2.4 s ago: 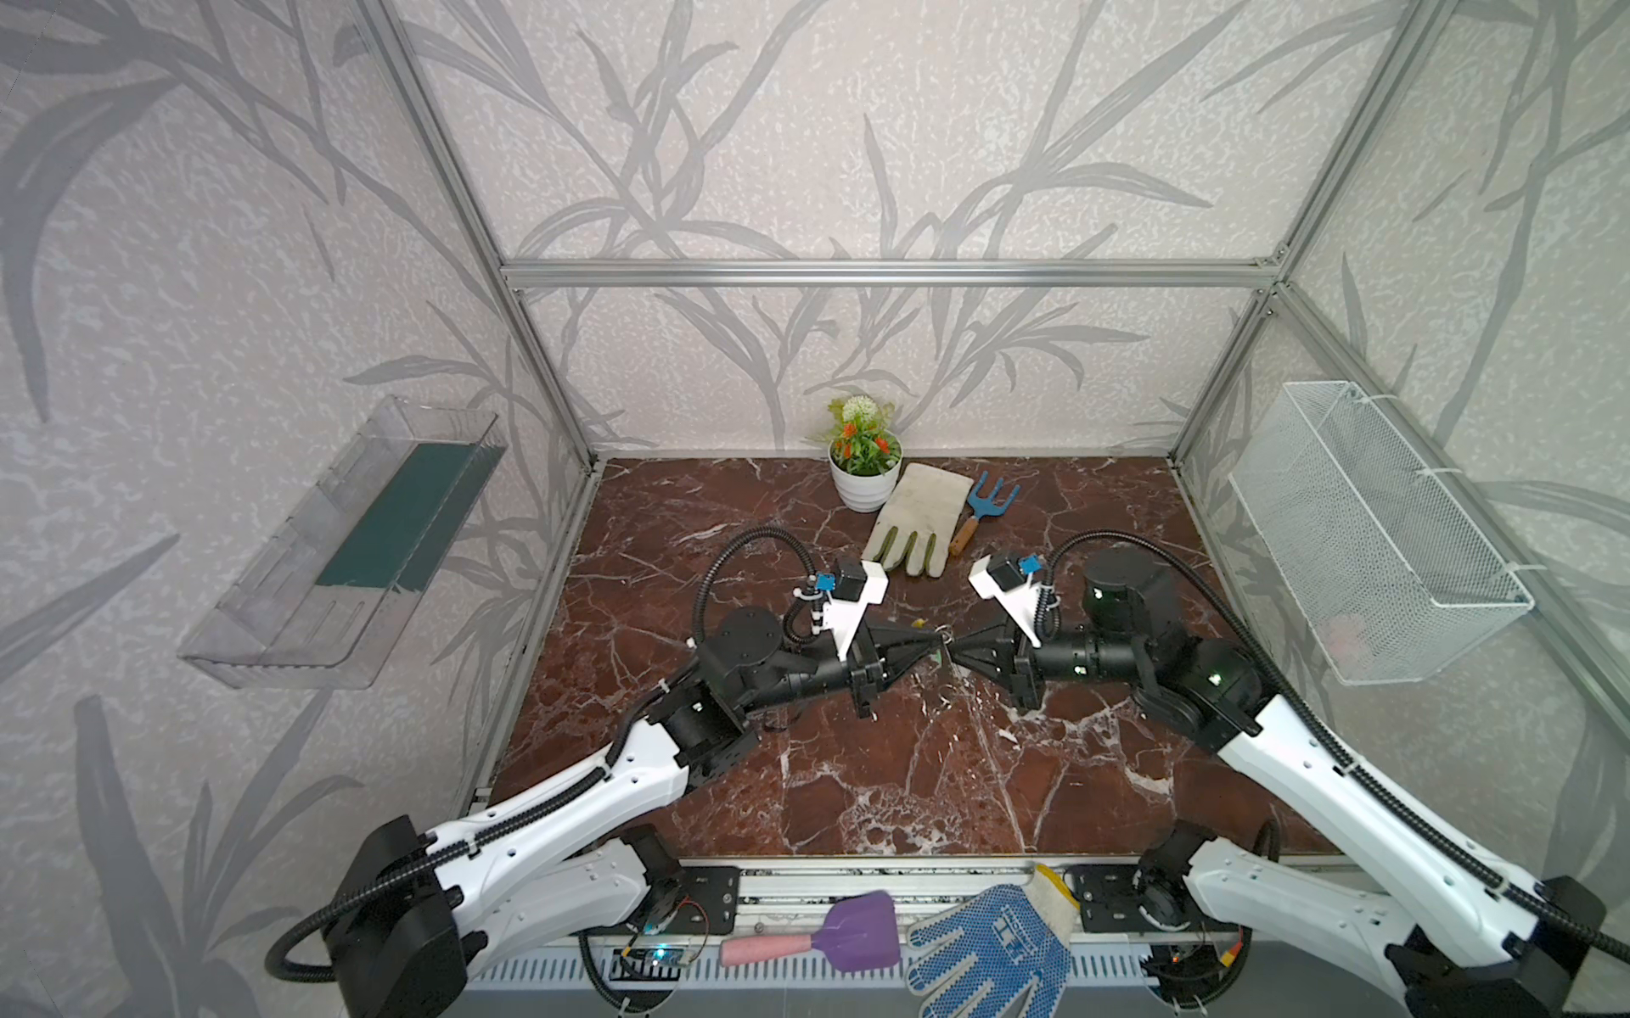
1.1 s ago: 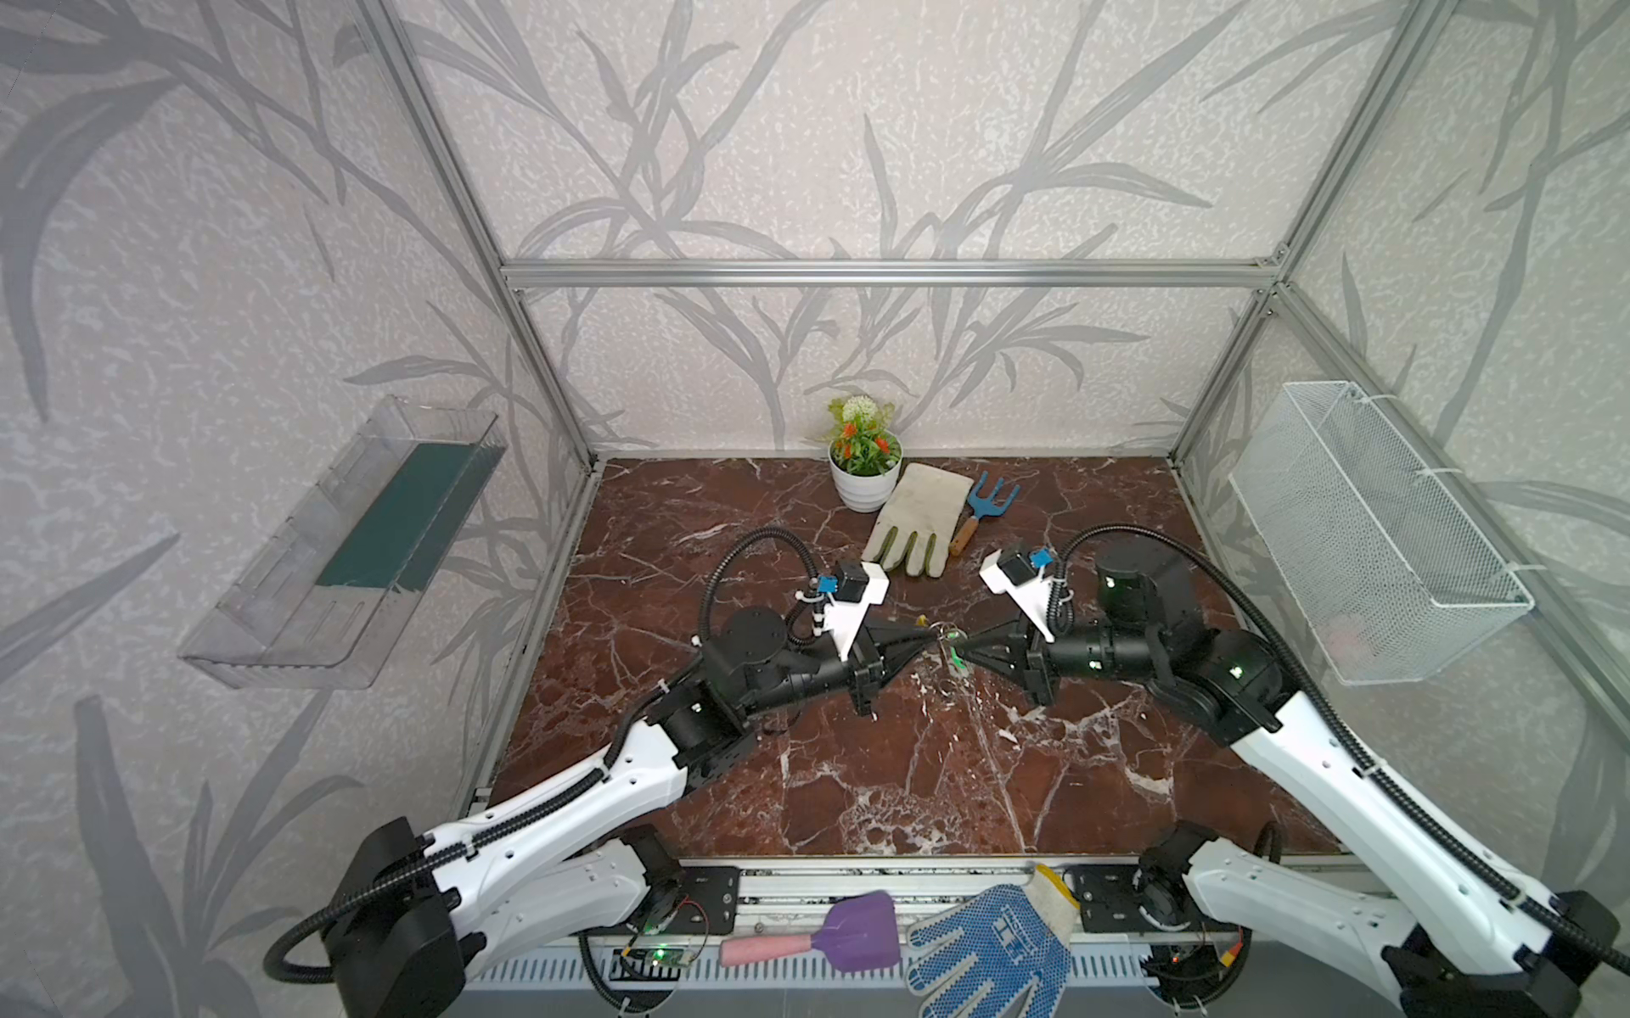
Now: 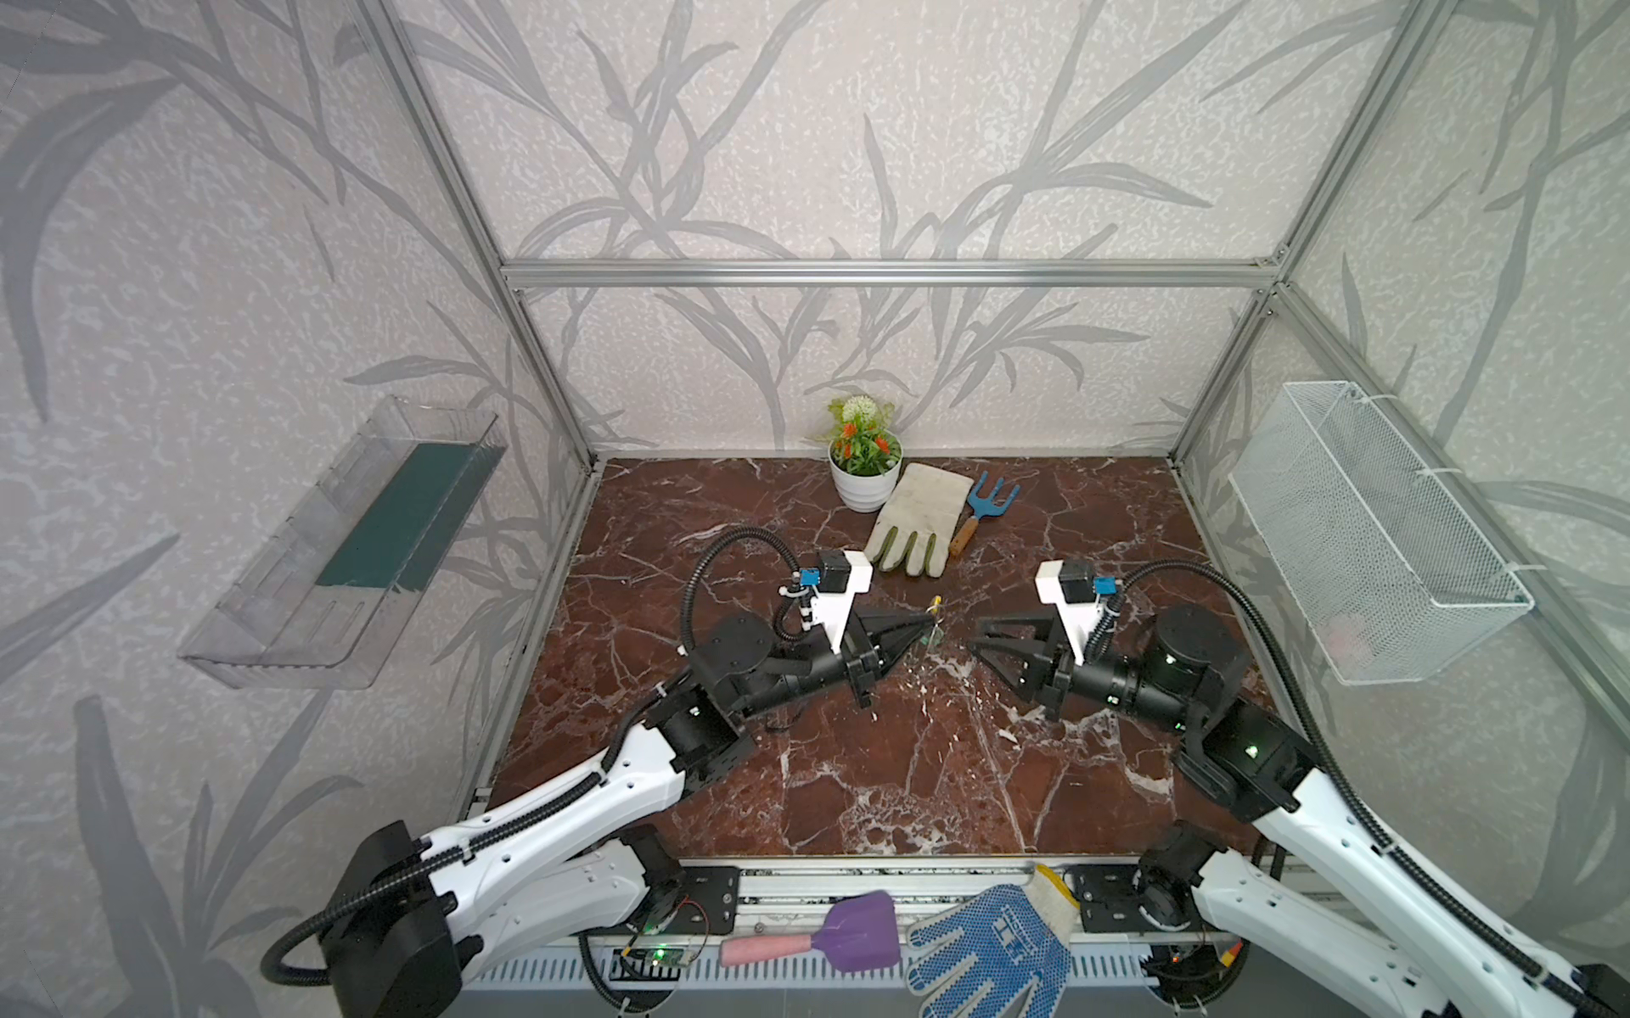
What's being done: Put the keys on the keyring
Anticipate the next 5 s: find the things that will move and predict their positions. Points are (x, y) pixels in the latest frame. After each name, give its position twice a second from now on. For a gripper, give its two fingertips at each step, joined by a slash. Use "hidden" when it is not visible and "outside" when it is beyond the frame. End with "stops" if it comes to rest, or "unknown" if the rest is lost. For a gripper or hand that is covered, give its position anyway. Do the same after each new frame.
right gripper: (975, 621)/(970, 644) (958, 617)/(956, 635) (940, 613)/(942, 626) (943, 619)/(945, 629) (954, 625)/(954, 635) (948, 641)/(948, 652) (954, 641)/(953, 656) (960, 641)/(958, 661) (966, 639)/(962, 661) (964, 629)/(957, 651) (956, 622)/(950, 646)

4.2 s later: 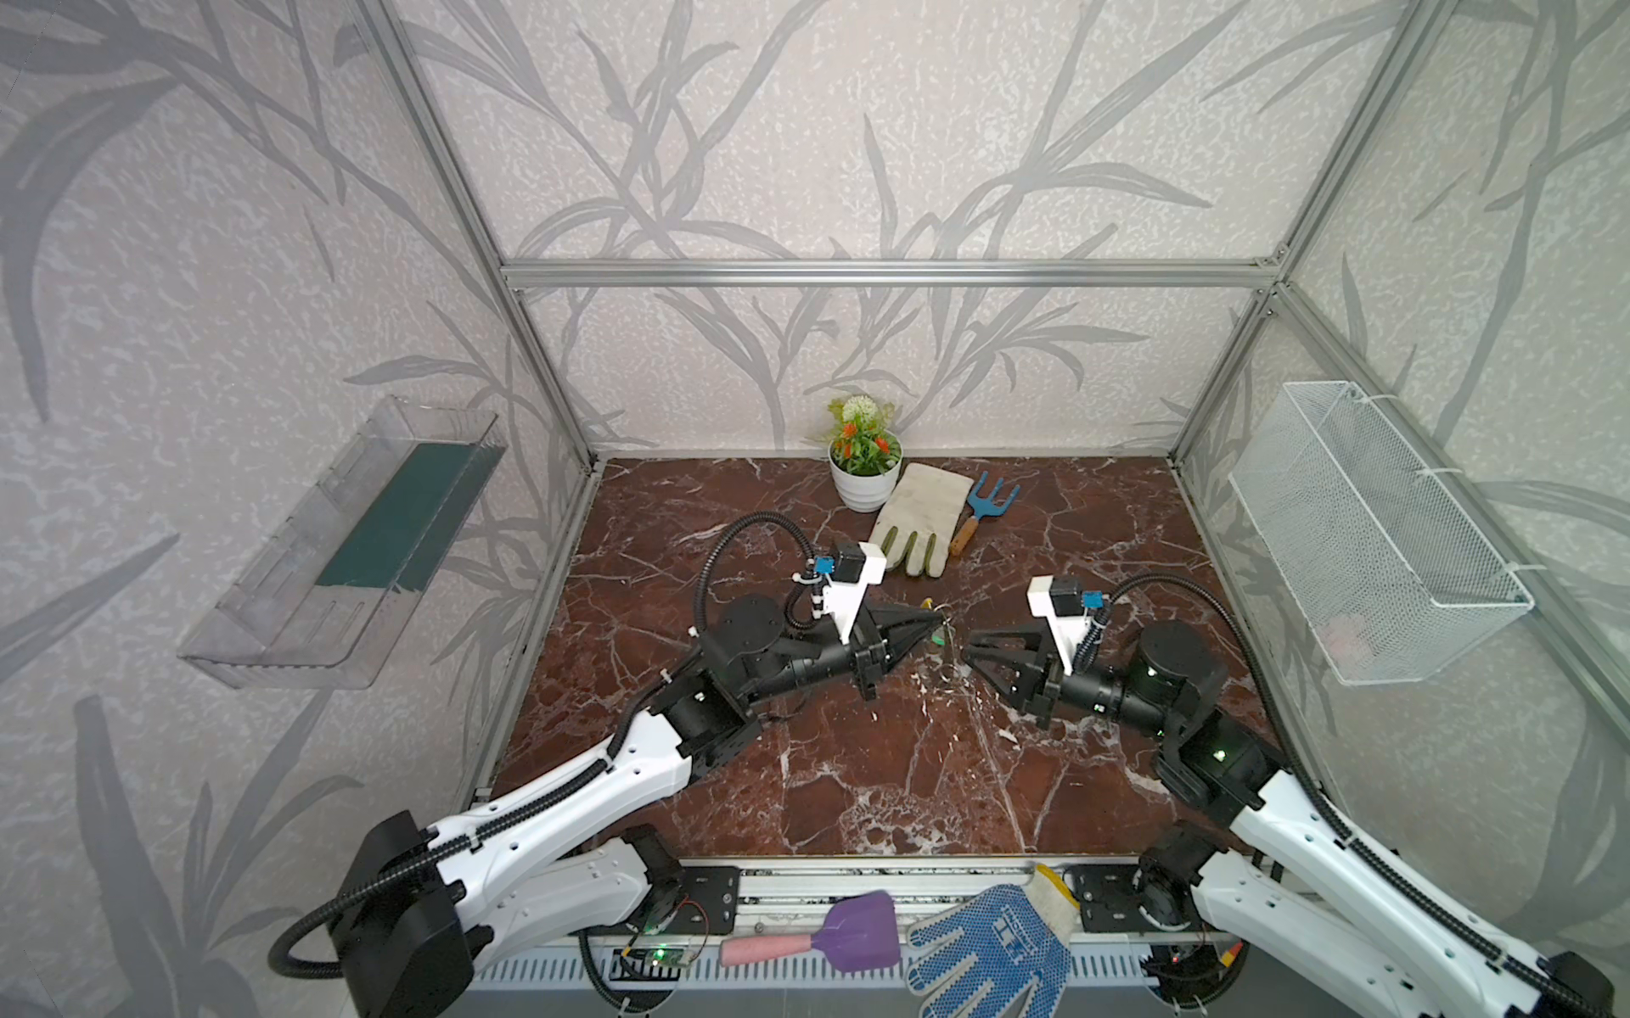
large metal keyring with yellow grip: (942, 644) (942, 643) (942, 641) (945, 641) (949, 646) (954, 650) (958, 658) (949, 652) (904, 615) (840, 583) (833, 599)
key with green head: (940, 636) (942, 634) (945, 631) (952, 629) (957, 631) (960, 634) (965, 631) (955, 623) (909, 596) (856, 576) (857, 606)
left gripper: (942, 613)/(942, 618) (944, 613)/(944, 618) (945, 613)/(945, 619) (947, 616)/(947, 621) (950, 618)/(950, 623) (952, 623)/(952, 628) (954, 626)/(954, 632) (905, 609)/(927, 622) (812, 590)/(868, 608) (770, 600)/(828, 612) (768, 603)/(826, 613)
right gripper: (968, 634)/(960, 654) (960, 626)/(954, 649) (953, 619)/(948, 644) (955, 634)/(952, 648) (960, 619)/(957, 631) (963, 617)/(961, 627) (968, 616)/(965, 626) (954, 610)/(952, 620) (901, 581)/(902, 591) (851, 564)/(850, 574) (856, 597)/(852, 607)

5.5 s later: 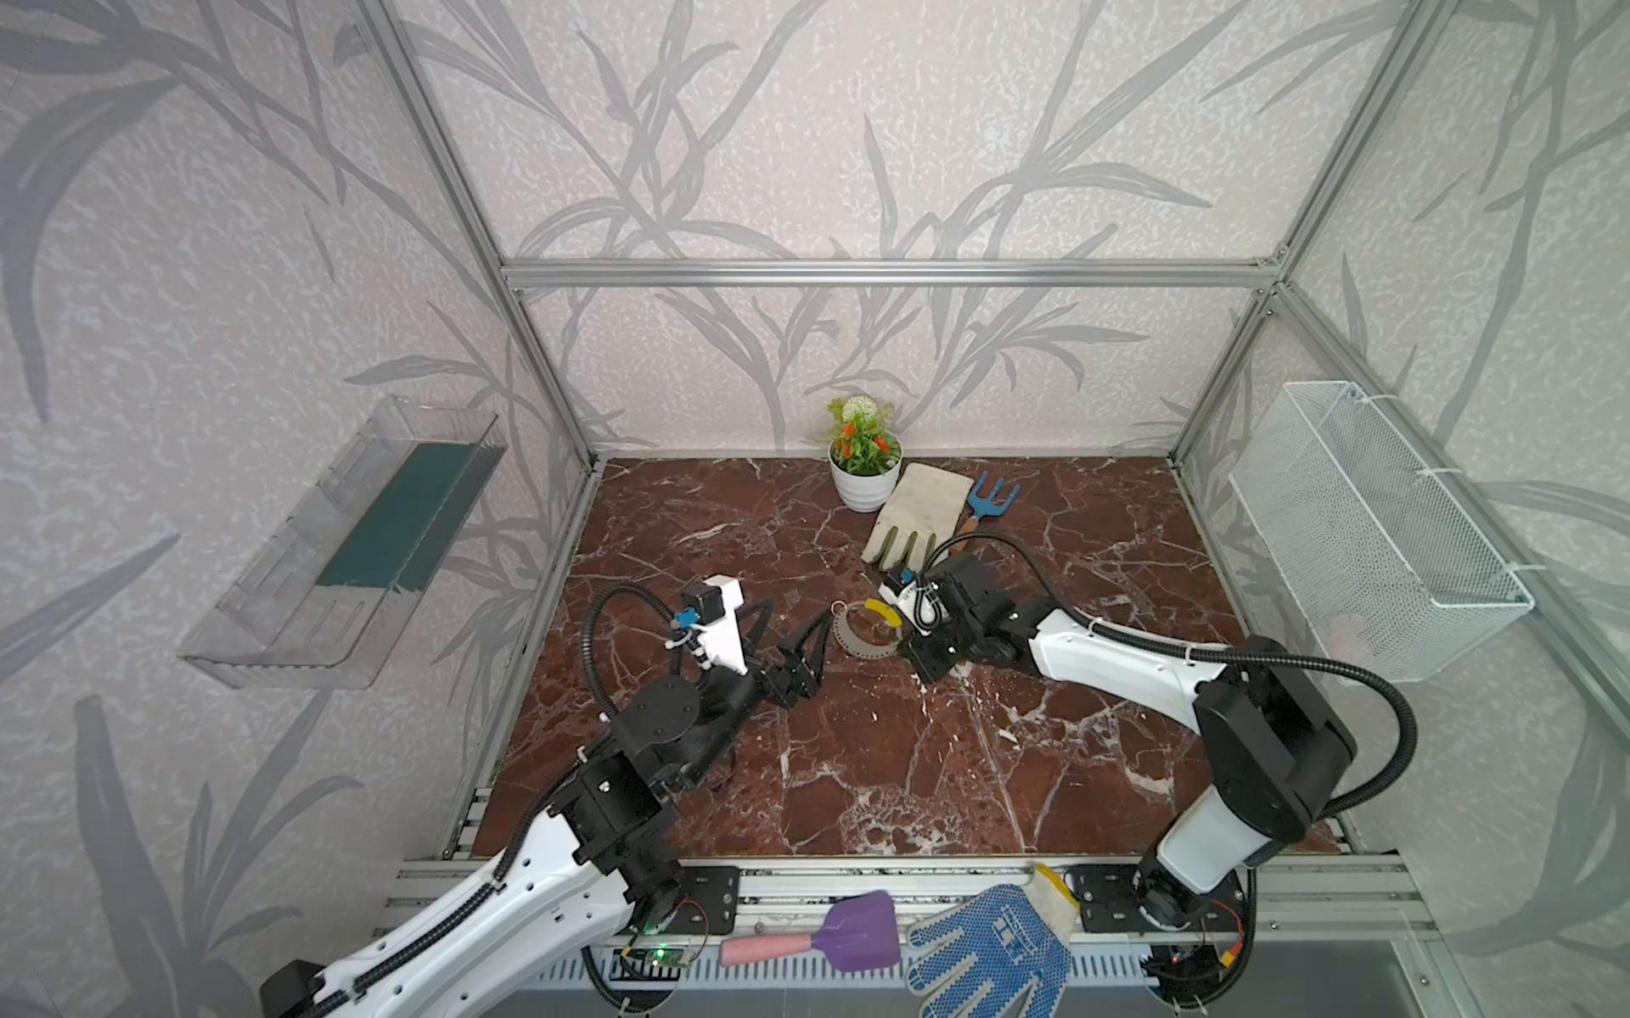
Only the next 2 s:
key with green head: (904, 652) (945, 685) stops
left gripper: (772, 603)/(830, 611) (774, 606)/(833, 613) (789, 609)/(831, 600) (711, 563)/(759, 559) (662, 575)/(711, 575)
right gripper: (902, 639)/(899, 649) (945, 669)/(940, 680) (995, 655)/(984, 671) (1044, 625)/(1039, 657) (1052, 618)/(1049, 649)

